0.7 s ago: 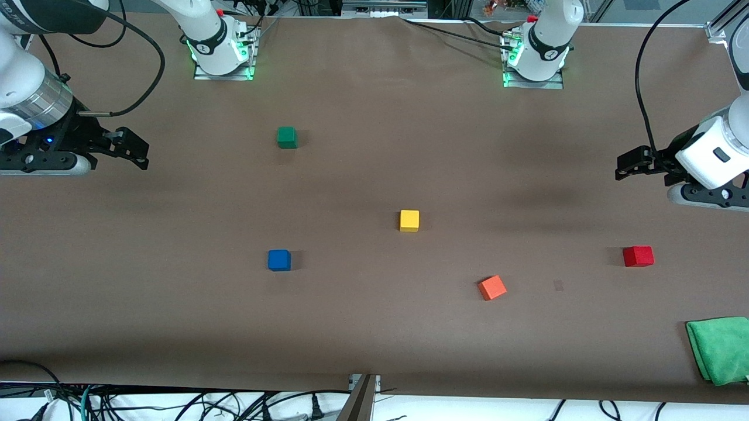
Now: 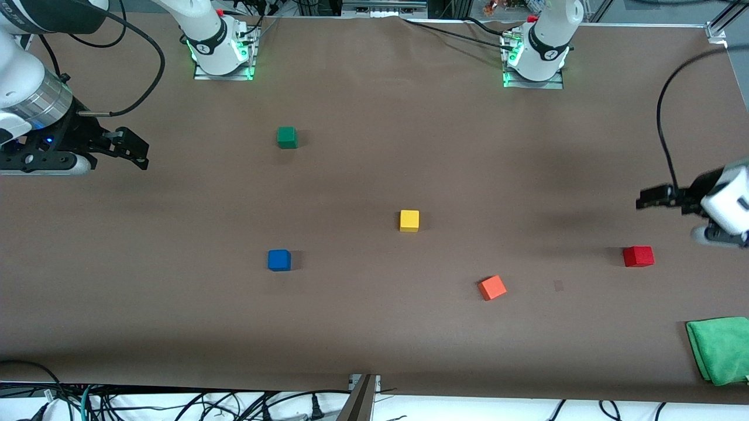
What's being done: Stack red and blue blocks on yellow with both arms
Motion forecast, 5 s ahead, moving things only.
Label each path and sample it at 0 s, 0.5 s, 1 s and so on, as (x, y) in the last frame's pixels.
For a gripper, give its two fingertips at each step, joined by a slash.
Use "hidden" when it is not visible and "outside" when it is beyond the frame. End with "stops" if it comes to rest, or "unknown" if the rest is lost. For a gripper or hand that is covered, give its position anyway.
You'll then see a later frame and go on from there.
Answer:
red block: (638, 256) (638, 256) (638, 256) (638, 256) (638, 256) (631, 257) (570, 252) (491, 243) hidden hidden hidden
robot's left gripper: (639, 206)/(681, 211) (638, 252)/(677, 258) (640, 266)/(675, 272) (636, 262)/(668, 267) (627, 258)/(658, 263) (628, 254)/(646, 257) (573, 257)/(592, 260) (448, 225)/(468, 230) (408, 209)/(427, 213) (400, 206)/(419, 209) (398, 212)/(416, 215)
robot's right gripper: (97, 166)/(144, 166) (97, 166)/(144, 166) (106, 170)/(152, 170) (146, 195)/(187, 195) (203, 223)/(240, 223) (245, 240)/(277, 243) (262, 250)/(292, 253) (267, 256)/(287, 257) stops

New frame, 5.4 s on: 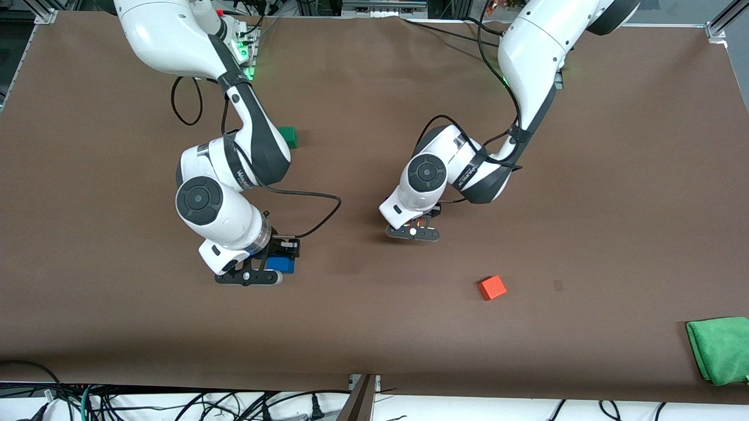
blue block: (281, 262) (290, 258) (306, 251) (370, 210) (403, 208) stops
robot's left gripper: (399, 212)/(417, 214) (399, 214)/(423, 216) (430, 228)/(466, 226) (531, 253)/(570, 252) (602, 216)/(646, 216) (606, 191)/(651, 191) (635, 183)/(680, 188) (622, 165)/(673, 171) (621, 152)/(667, 155) stops
robot's right gripper: (271, 256)/(291, 257) (275, 254)/(296, 255) (296, 245)/(316, 248) (360, 210)/(380, 215) (393, 200)/(412, 204) (399, 203)/(418, 206) (396, 201)/(423, 205) (386, 196)/(421, 203) (287, 190)/(328, 200) (171, 155)/(212, 161) (119, 137)/(162, 139)

